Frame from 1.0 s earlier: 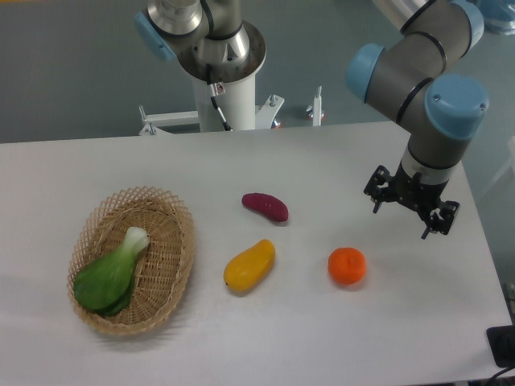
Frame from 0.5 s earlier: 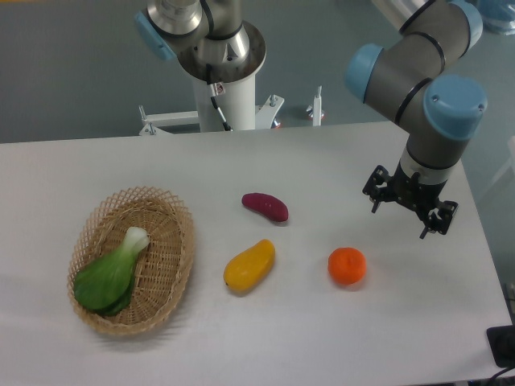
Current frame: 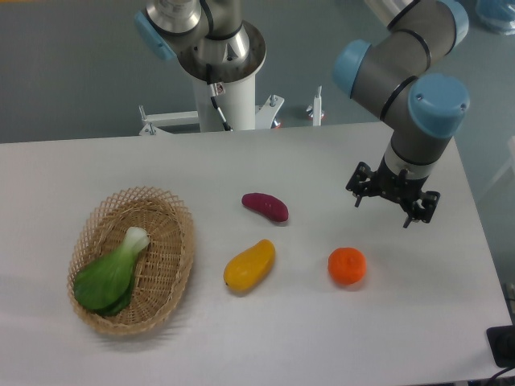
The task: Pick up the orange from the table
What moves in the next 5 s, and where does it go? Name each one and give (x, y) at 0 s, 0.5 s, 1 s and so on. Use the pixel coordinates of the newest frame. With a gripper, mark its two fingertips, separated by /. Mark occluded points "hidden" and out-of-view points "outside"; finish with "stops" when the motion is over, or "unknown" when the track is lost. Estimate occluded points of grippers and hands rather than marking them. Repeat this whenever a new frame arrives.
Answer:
orange: (347, 266) (347, 266) (347, 266) (347, 266) (347, 266) (347, 268) (348, 269) (348, 270) (355, 269) (372, 257) (387, 248)
gripper: (403, 223)/(359, 203) (377, 225)/(334, 210) (378, 246)/(334, 234) (367, 262)/(324, 250) (371, 265)/(328, 253) (370, 267)/(328, 256) (368, 270)/(326, 261) (362, 272)/(336, 266) (369, 274)/(341, 268) (384, 259)/(354, 251) (404, 253)/(372, 243)

